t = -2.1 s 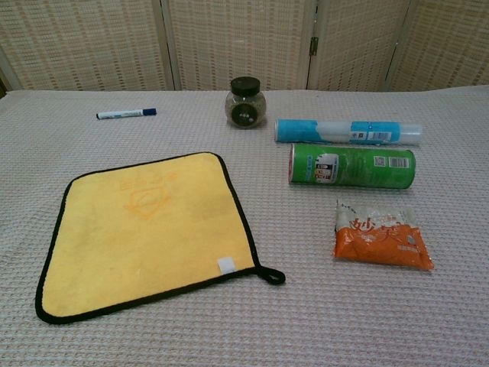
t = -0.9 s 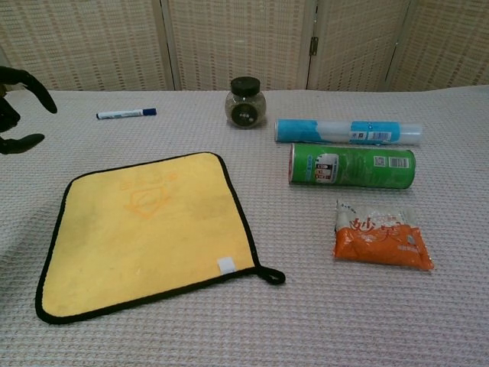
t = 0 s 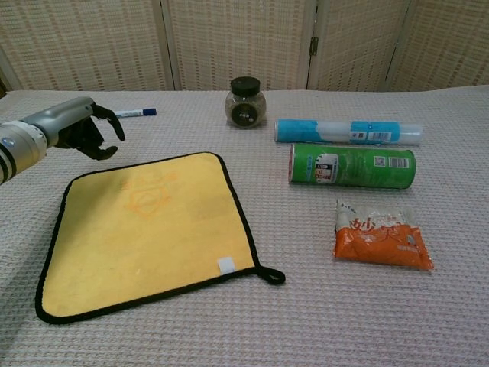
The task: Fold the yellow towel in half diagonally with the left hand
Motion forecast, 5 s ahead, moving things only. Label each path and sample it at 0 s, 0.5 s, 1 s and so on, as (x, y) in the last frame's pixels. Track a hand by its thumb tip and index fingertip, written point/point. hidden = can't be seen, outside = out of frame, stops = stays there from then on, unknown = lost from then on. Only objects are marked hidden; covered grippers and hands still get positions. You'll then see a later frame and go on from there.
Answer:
yellow towel with dark grey back: (145, 234) (145, 234) (145, 234) (145, 234) (145, 233) (146, 234) (148, 242) (146, 252) (146, 254) stops
left robot hand: (117, 148)/(123, 139) (124, 159)/(127, 154) (129, 170)/(133, 162) (134, 171)/(136, 164) (134, 169)/(132, 167) (141, 177)/(140, 173) (137, 210)/(137, 206) (136, 241)/(136, 237) (138, 263)/(138, 258) (139, 282)/(141, 276) (137, 290)/(142, 285)

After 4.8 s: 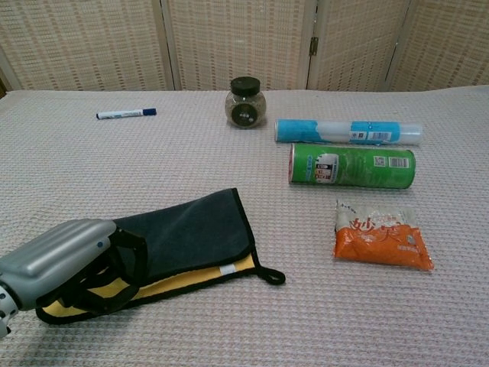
left robot hand: (138, 287)/(141, 283) (136, 294)/(143, 289) (112, 277)/(131, 251) (80, 258)/(100, 230) (105, 266)/(132, 226) (142, 272)/(176, 232) (168, 278)/(206, 244) (180, 284)/(217, 254) (184, 297)/(223, 268) (183, 291)/(225, 256) (64, 206)/(82, 194)

